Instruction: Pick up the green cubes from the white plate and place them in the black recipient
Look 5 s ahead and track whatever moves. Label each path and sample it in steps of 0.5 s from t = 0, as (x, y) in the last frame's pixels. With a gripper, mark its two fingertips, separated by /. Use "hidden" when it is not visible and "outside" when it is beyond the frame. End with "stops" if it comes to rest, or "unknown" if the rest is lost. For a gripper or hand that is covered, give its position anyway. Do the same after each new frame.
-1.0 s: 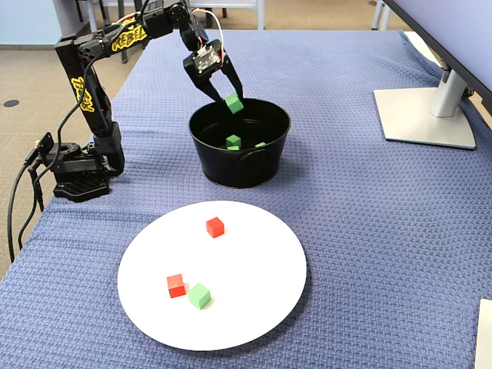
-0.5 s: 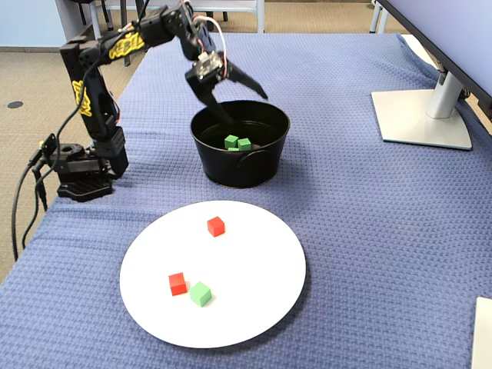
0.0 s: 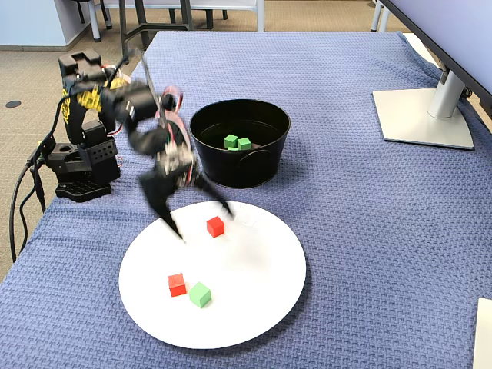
green cube: (199, 295) (199, 295) (199, 295) (199, 295) (199, 295) (198, 297) (195, 299) (193, 294) (203, 240) (219, 161) (227, 107)
gripper: (192, 243)/(226, 227) (188, 290)/(217, 273) (183, 308)/(211, 291) (185, 316)/(211, 300) (185, 318)/(204, 307) (189, 319)/(201, 311) (187, 316)/(197, 310) (189, 312)/(192, 311) (192, 265)/(195, 264) (222, 169)/(225, 168) (228, 113)/(230, 112)

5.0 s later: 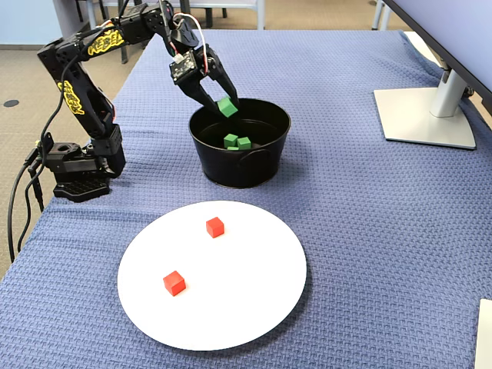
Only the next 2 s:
green cube: (227, 107) (232, 137) (223, 146) stops
gripper: (228, 113)/(230, 112) (230, 117)/(242, 109) (185, 131)/(185, 131) (157, 175)/(157, 175) (156, 180)/(156, 180)

